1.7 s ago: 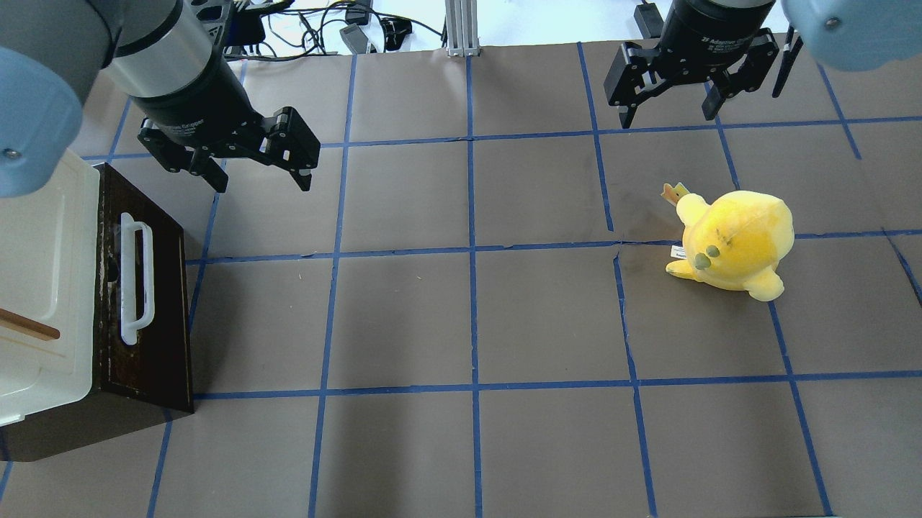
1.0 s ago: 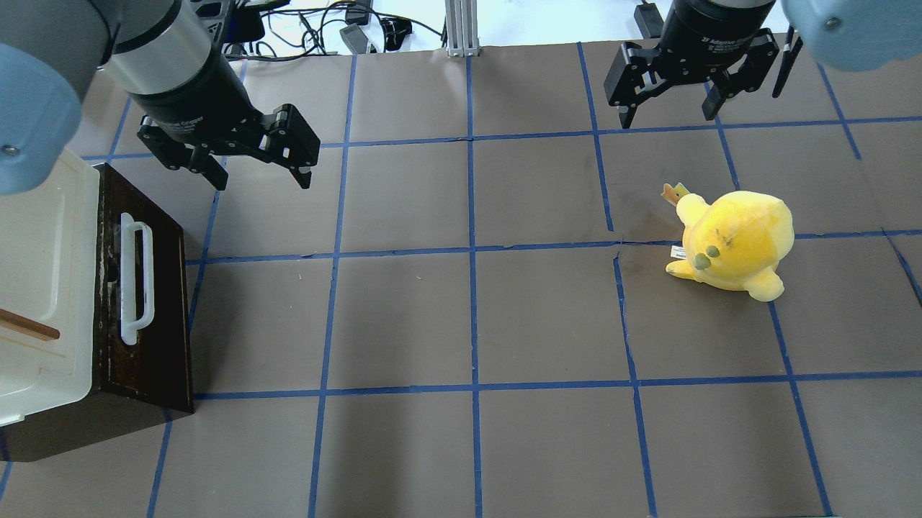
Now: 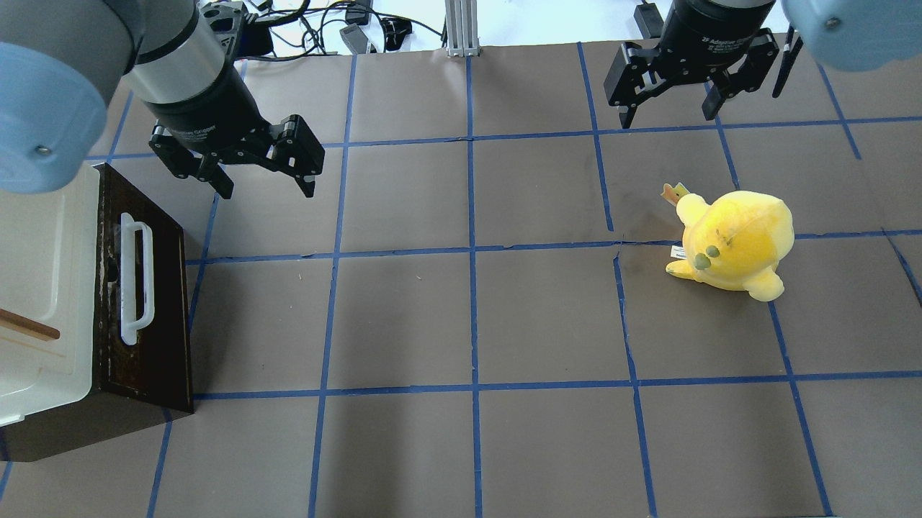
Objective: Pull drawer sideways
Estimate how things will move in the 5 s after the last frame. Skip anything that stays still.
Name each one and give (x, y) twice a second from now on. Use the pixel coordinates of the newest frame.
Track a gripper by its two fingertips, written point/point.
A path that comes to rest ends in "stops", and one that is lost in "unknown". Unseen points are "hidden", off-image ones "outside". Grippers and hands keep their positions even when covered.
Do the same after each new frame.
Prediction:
robot's left gripper: (234, 194)/(308, 192) (227, 231)/(297, 244) (216, 234)/(278, 260) (209, 232)/(258, 268) (194, 244)/(238, 274) (152, 243)/(196, 275) (126, 243)/(165, 276) (125, 240)/(160, 271) (128, 248)/(147, 264) (132, 251)/(141, 259) (135, 248)/(144, 256)

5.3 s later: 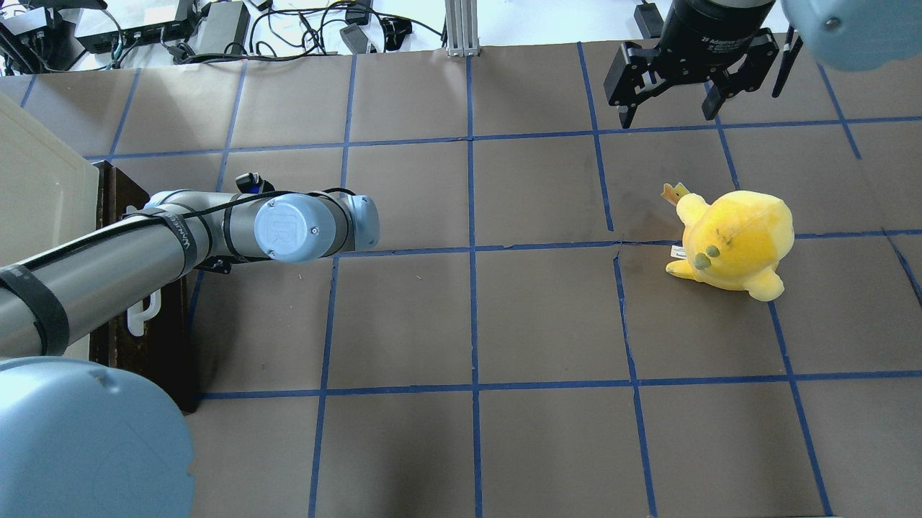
brown wooden drawer with white handle: (108, 283) (117, 282) (126, 282) stops
robot's left gripper: (140, 245)/(149, 253) (151, 241)/(160, 249) (163, 236)/(172, 244) (173, 232)/(182, 240) (183, 233)/(183, 234) (181, 233)/(187, 238) (182, 236)/(194, 245) (175, 245)/(186, 253) (177, 251)/(188, 259) (173, 250)/(185, 258) (171, 248)/(181, 254)

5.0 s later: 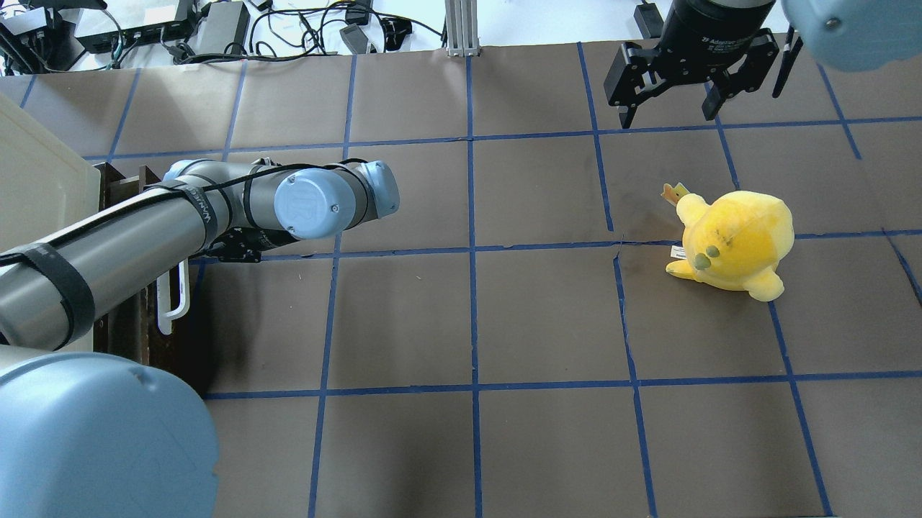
brown wooden drawer with white handle: (128, 282) (129, 282) (132, 282) (135, 281) (138, 281) (141, 281) (145, 280) (150, 279) stops
robot's left gripper: (171, 248)/(181, 254) (173, 248)/(182, 254) (175, 247)/(184, 253) (179, 246)/(188, 252) (183, 245)/(192, 251) (189, 243)/(197, 250) (193, 242)/(202, 249) (202, 241)/(210, 247) (205, 240)/(213, 247) stops

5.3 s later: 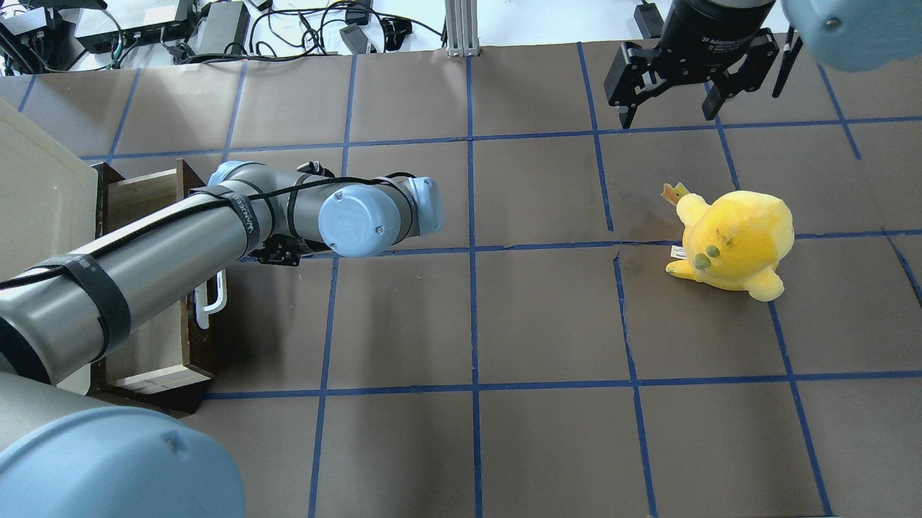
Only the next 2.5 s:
robot's left gripper: (209, 239)/(220, 248) (202, 227)/(243, 259) (214, 209)/(276, 239) (234, 188)/(310, 205) (232, 191)/(311, 195) (253, 174)/(327, 174)

